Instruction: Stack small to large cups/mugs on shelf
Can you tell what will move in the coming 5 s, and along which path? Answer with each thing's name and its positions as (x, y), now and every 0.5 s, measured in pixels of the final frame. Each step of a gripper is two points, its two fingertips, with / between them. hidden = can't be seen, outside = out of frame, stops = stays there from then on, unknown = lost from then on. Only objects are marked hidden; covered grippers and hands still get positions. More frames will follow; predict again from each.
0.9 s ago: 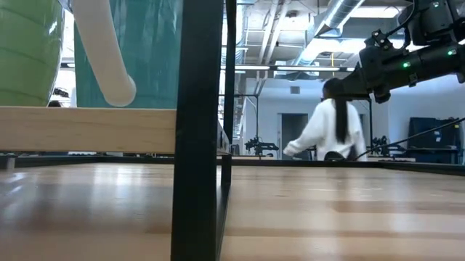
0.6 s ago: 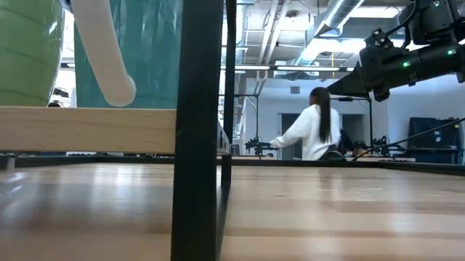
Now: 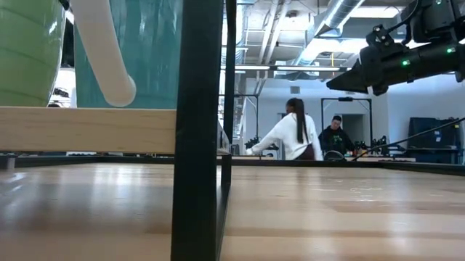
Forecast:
robot's left gripper: (124, 54)/(123, 47) (125, 67)/(125, 62) (127, 67)/(128, 60) (126, 69)/(129, 63) (126, 69)/(129, 63) (128, 72)/(129, 66) (128, 67)/(128, 61) (126, 69)/(128, 64) (127, 67)/(127, 59) stops
robot's right gripper: (329, 86)/(331, 87) (335, 80)/(336, 83) (336, 81)/(337, 84) (343, 81)/(344, 84) (355, 76)/(355, 79) (355, 79)/(355, 82) stops

